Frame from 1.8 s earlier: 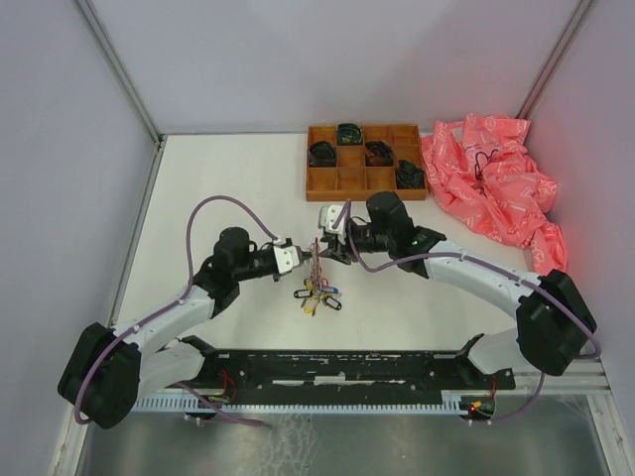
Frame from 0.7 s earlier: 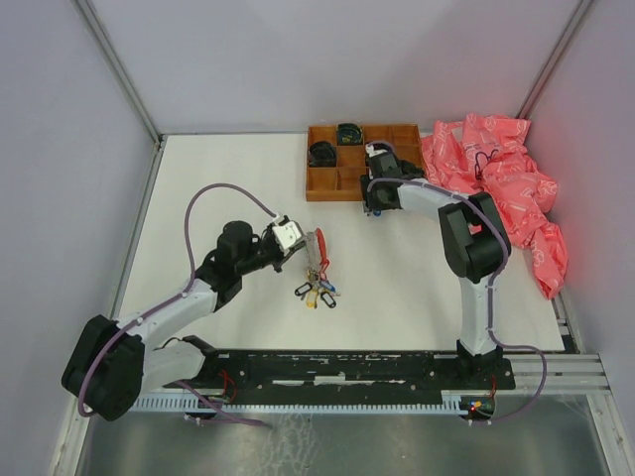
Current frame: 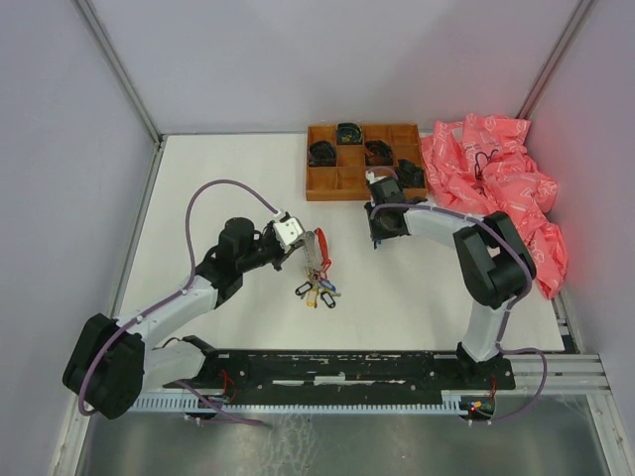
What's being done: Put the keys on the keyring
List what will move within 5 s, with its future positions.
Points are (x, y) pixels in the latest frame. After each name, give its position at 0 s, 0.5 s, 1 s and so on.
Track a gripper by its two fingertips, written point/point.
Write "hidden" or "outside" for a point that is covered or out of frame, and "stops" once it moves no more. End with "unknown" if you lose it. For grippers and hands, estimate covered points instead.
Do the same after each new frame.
key with blue tag: (376, 242) (379, 271) (382, 286) (382, 286) (386, 283) (386, 276) (380, 271) (375, 268) stops
robot's right gripper: (374, 236)/(380, 235) (374, 275)/(388, 270) (374, 273)/(384, 270) (374, 277)/(381, 275) (384, 276)/(384, 276) (385, 267)/(385, 267) (363, 259)/(367, 256) (367, 264)/(374, 259) (368, 262)/(373, 260) stops

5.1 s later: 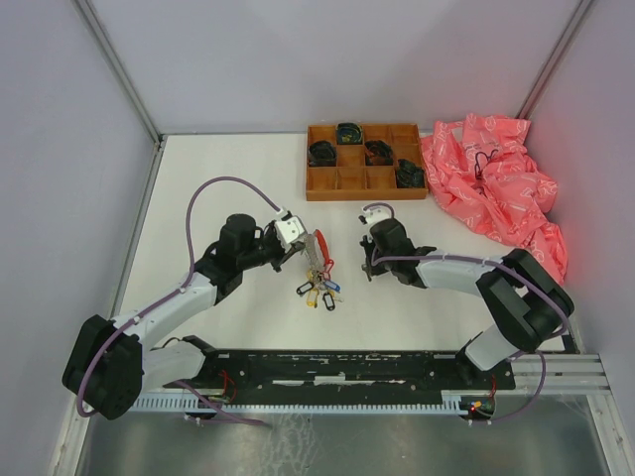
key with blue tag: (372, 269) (365, 265) (359, 262) (357, 263) (357, 263) (357, 263) (359, 260) (356, 257) (343, 259) (331, 261) (325, 261)
robot's left gripper: (304, 246)/(304, 246) (304, 246)/(304, 246) (305, 247)/(305, 247) (305, 247)/(305, 247) (305, 247)/(305, 247) (305, 247)/(305, 247) (305, 247)/(305, 247) (306, 246)/(306, 246) (309, 246)/(309, 246) (314, 256)/(314, 256) (315, 260)/(315, 260)
robot's right gripper: (368, 261)/(368, 261) (370, 258)/(370, 258) (366, 266)/(366, 266) (365, 269)/(369, 267) (366, 270)/(372, 266) (363, 267)/(366, 265) (366, 268)/(366, 268) (361, 252)/(361, 252) (349, 256)/(349, 256) (333, 260)/(333, 260) (329, 260)/(329, 260)

